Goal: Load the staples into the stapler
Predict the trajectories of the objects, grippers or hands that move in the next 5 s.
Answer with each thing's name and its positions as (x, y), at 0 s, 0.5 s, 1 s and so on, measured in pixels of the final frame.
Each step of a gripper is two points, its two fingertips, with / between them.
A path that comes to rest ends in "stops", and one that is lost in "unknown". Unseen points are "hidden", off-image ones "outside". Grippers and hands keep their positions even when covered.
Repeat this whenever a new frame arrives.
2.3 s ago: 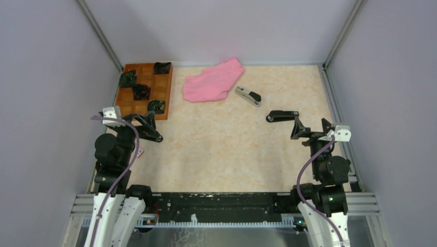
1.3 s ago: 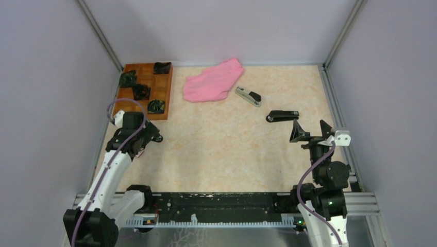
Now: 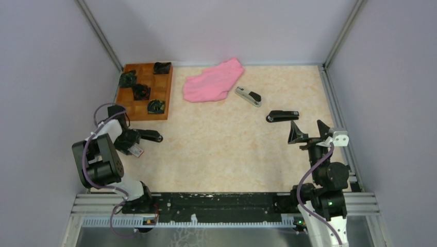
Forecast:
white and red staple box: (137, 151) (138, 152) (155, 158) (167, 153) (180, 149) (190, 144) (194, 140) (194, 139) (194, 139) (205, 140) (209, 140)
robot's left gripper: (130, 154)/(137, 144) (133, 153)/(137, 146) (151, 159)/(156, 152) (176, 147)/(184, 142) (179, 150)/(190, 142) (190, 152)/(201, 143) (202, 143)/(213, 135) (188, 134)/(199, 126) (185, 138)/(195, 130) (197, 139)/(206, 133) (200, 140)/(208, 134)
robot's right gripper: (293, 119)/(318, 119) (293, 120)/(318, 119) (293, 120)/(318, 119) (293, 120)/(318, 119) (292, 120)/(316, 119) (290, 120)/(315, 119) (277, 122)/(299, 117) (260, 124)/(277, 116) (240, 135)/(253, 123) (224, 146)/(232, 130) (218, 145)/(219, 126)

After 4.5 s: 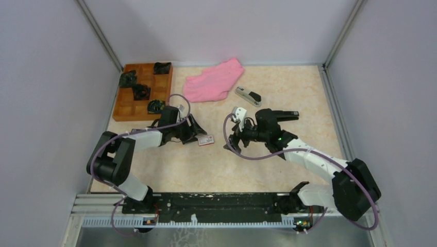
robot's left gripper: (198, 139)/(207, 133) (200, 140)/(208, 134) (198, 143)/(203, 137) (200, 143)/(203, 138) (202, 142)/(205, 138) (203, 142)/(205, 139) (203, 142)/(205, 139) (205, 143)/(207, 140) (206, 143)/(208, 140) (199, 143)/(204, 136) (190, 142)/(198, 133)
robot's right gripper: (224, 146)/(231, 130) (218, 144)/(218, 126) (217, 145)/(215, 130) (216, 146)/(214, 134) (214, 144)/(213, 137) (213, 144)/(212, 137) (213, 144)/(212, 137) (212, 145)/(211, 138) (211, 146)/(210, 138) (211, 145)/(211, 138) (207, 141)/(209, 133)

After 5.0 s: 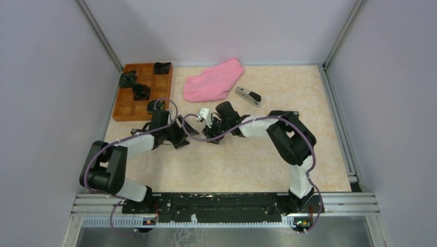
robot's left gripper: (189, 142)/(198, 133) (190, 143)/(202, 135) (192, 144)/(205, 135) (194, 145)/(206, 136) (196, 144)/(208, 134) (198, 144)/(210, 134) (199, 141)/(210, 132) (200, 141)/(210, 133) stops
robot's right gripper: (206, 141)/(209, 133) (213, 144)/(219, 131) (216, 146)/(220, 132) (216, 146)/(218, 134) (214, 148)/(216, 138) (212, 151)/(216, 141) (212, 150)/(219, 140) (211, 150)/(219, 140) (209, 150)/(218, 140) (208, 148)/(216, 139) (210, 146)/(214, 140)

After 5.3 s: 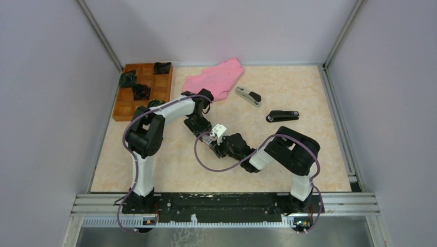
black stapler: (147, 135) (147, 135) (147, 135) (147, 135) (147, 135) (147, 135) (147, 135) (147, 136) (150, 135) (167, 127) (191, 117)
robot's left gripper: (202, 140)/(208, 136) (202, 140)/(207, 136) (201, 140)/(208, 135) (197, 133)/(208, 125) (179, 126)/(195, 115) (152, 136)/(166, 123) (150, 142)/(160, 131) (151, 140)/(155, 134) (150, 144)/(155, 139) (174, 131)/(178, 128) (195, 123)/(199, 120)
robot's right gripper: (211, 146)/(215, 142) (217, 151)/(221, 147) (220, 154)/(226, 148) (225, 149)/(234, 141) (230, 142)/(245, 132) (240, 138)/(258, 129) (244, 132)/(263, 125) (244, 132)/(263, 125) (238, 136)/(255, 127) (225, 134)/(240, 125) (211, 130)/(224, 124)

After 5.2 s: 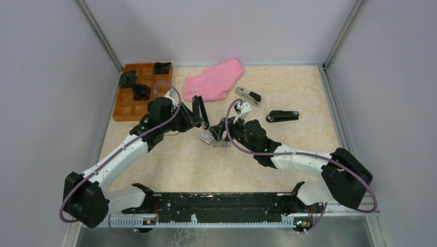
black stapler: (200, 113) (204, 113) (208, 113) (210, 116) (209, 115) (210, 118) (211, 123) (212, 125) (215, 120) (206, 119) (203, 121)
robot's left gripper: (199, 122)/(203, 119) (204, 123)/(207, 120) (208, 124)/(212, 121) (208, 128)/(212, 125) (195, 121)/(198, 118) (181, 111)/(184, 108) (183, 114)/(186, 110) (181, 122)/(186, 115) (172, 125)/(181, 112) (175, 126)/(183, 111) (196, 128)/(203, 116)
robot's right gripper: (209, 127)/(220, 123) (211, 125)/(218, 123) (211, 123)/(214, 123) (215, 124)/(216, 124) (228, 123)/(229, 123) (233, 128)/(233, 128) (233, 129)/(234, 129) (232, 125)/(233, 125) (233, 121)/(233, 120) (224, 125)/(224, 125) (219, 126)/(219, 126)

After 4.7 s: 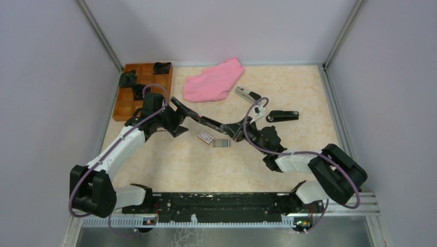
black stapler: (202, 119) (203, 121) (205, 123) (201, 126) (184, 127) (186, 128) (190, 128) stops
robot's left gripper: (188, 128)/(196, 114) (198, 126)/(202, 117) (201, 123)/(202, 120) (195, 125)/(196, 121) (180, 125)/(183, 122) (184, 130)/(188, 128) (188, 128)/(192, 127) (180, 124)/(196, 118) (166, 123)/(183, 118) (164, 121)/(180, 118) (169, 122)/(184, 119)
robot's right gripper: (222, 125)/(222, 125) (218, 126)/(219, 126) (216, 129)/(216, 129) (211, 130)/(216, 129) (209, 133)/(221, 128) (228, 131)/(245, 126) (238, 127)/(257, 123) (251, 111)/(270, 111) (251, 98)/(269, 95) (247, 100)/(260, 94) (249, 101)/(253, 99)

